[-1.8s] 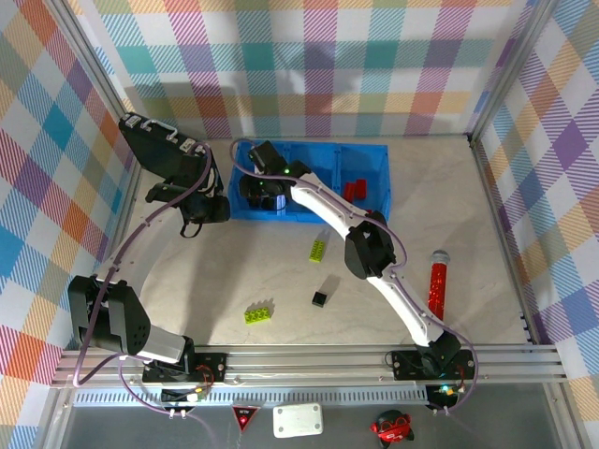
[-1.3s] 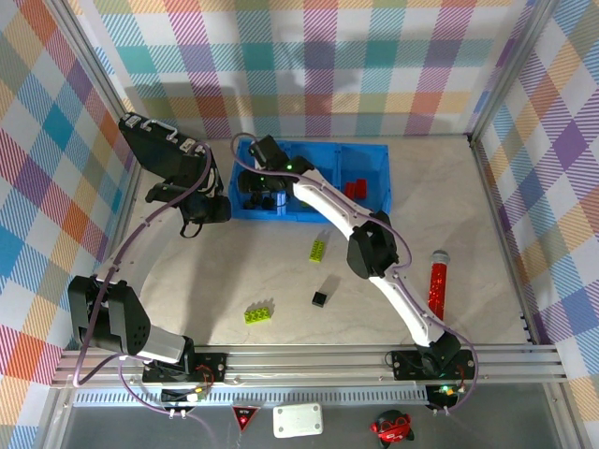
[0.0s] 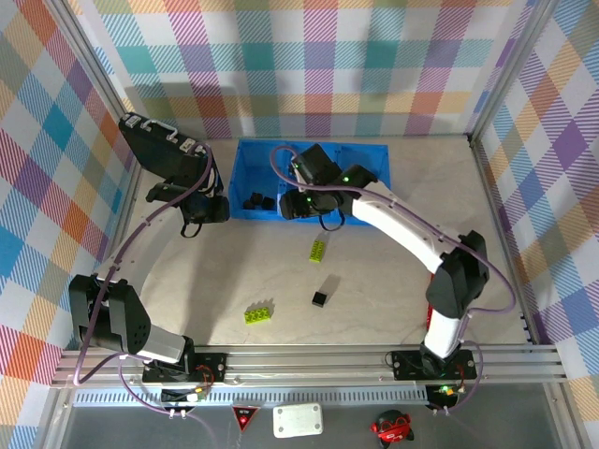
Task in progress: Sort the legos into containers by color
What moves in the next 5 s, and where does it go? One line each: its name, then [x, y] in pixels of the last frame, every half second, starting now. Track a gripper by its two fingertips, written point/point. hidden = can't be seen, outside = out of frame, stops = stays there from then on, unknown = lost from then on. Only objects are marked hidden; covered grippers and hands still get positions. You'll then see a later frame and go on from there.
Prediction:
robot's right gripper: [286, 210]/[302, 207] [317, 246]/[334, 243] [338, 276]/[355, 274] [321, 296]/[340, 292] [307, 301]/[327, 295] [309, 300]/[327, 294] [311, 302]/[328, 296] [311, 305]/[329, 299] [314, 305]/[327, 302] [316, 302]/[324, 300] [316, 300]/[323, 298]

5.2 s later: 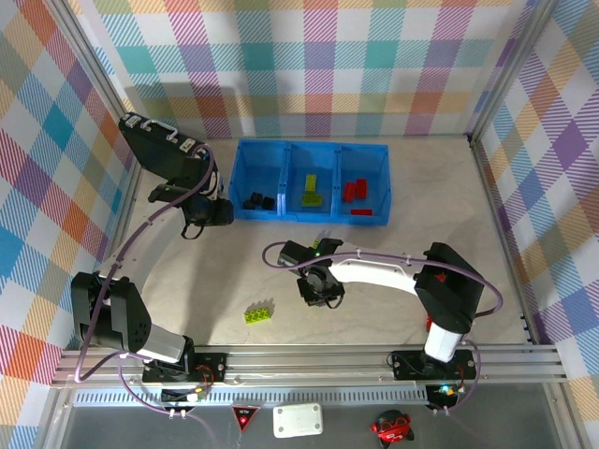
robot's left gripper: [212, 216]/[226, 216] [216, 216]/[230, 216] [213, 214]/[227, 213] [211, 212]/[226, 211] [211, 212]/[226, 211] [212, 212]/[226, 211] [214, 213]/[229, 212] [236, 228]/[252, 228] [238, 256]/[254, 255] stops
robot's right gripper: [315, 299]/[323, 297] [317, 293]/[325, 292] [309, 261]/[317, 260] [266, 208]/[273, 206] [259, 197]/[266, 195] [255, 192]/[267, 189] [259, 185]/[272, 181] [293, 216]/[307, 213] [313, 249]/[330, 248] [310, 254]/[327, 254] [312, 255]/[323, 255]

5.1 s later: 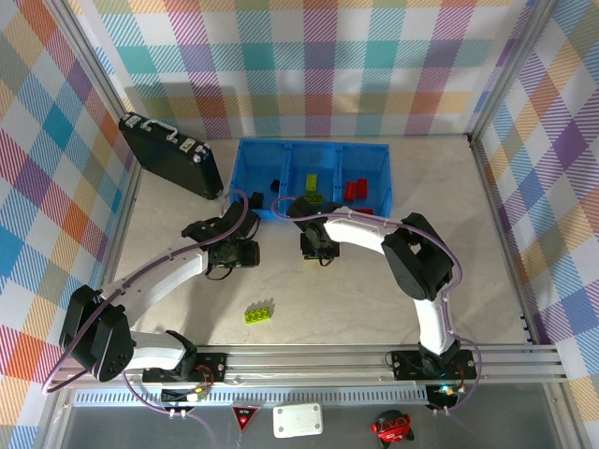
lime green lego brick: [317, 251] hidden hidden hidden hidden [299, 191] stops
lime green lego brick: [257, 315] [257, 315] [257, 315] [257, 315] [257, 315] [257, 315] [257, 315] hidden [255, 325] [254, 333] [254, 333]
robot's left gripper: [236, 257]/[252, 256] [237, 255]/[253, 255] [239, 256]/[255, 255] [240, 266]/[257, 265] [238, 275]/[262, 274] [232, 285]/[263, 282] [239, 311]/[272, 306] [237, 320]/[267, 315] [241, 319]/[263, 315] [245, 322]/[265, 320] [247, 327]/[260, 326]
robot's right gripper: [313, 255]/[323, 255] [318, 254]/[327, 254] [316, 239]/[326, 239] [306, 204]/[314, 204] [299, 191]/[310, 190] [298, 193]/[311, 192] [305, 185]/[320, 185] [325, 197]/[340, 198] [332, 205]/[348, 206] [335, 207]/[351, 209] [337, 210]/[352, 212]

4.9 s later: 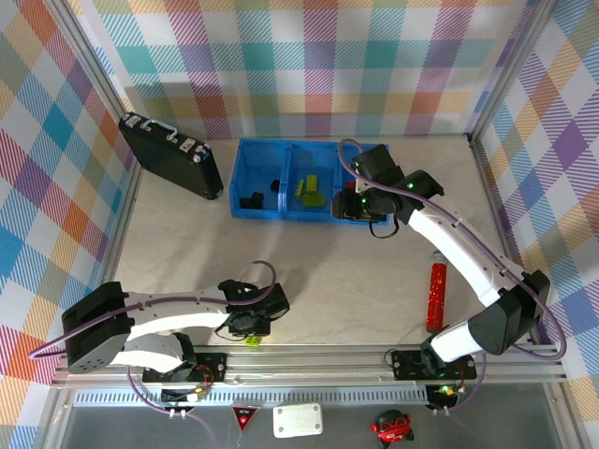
lime green lego brick: [254, 333] [258, 323] [273, 291] [287, 252] [298, 217] [308, 198] [316, 203] stops
robot's left gripper: [247, 327]/[261, 326] [251, 318]/[261, 318] [268, 280]/[277, 280] [286, 237]/[295, 237] [301, 199]/[309, 199] [306, 192]/[314, 192] [304, 188]/[322, 189] [255, 194]/[289, 195] [178, 236]/[214, 231] [169, 248]/[202, 239] [190, 230]/[222, 227]
robot's right gripper: [337, 210]/[352, 212] [338, 211]/[354, 212] [345, 219]/[361, 220] [364, 227]/[380, 228] [373, 243]/[389, 245] [373, 248]/[390, 251] [378, 243]/[401, 246] [392, 238]/[428, 243] [405, 240]/[439, 244] [402, 226]/[435, 229] [397, 216]/[428, 217]

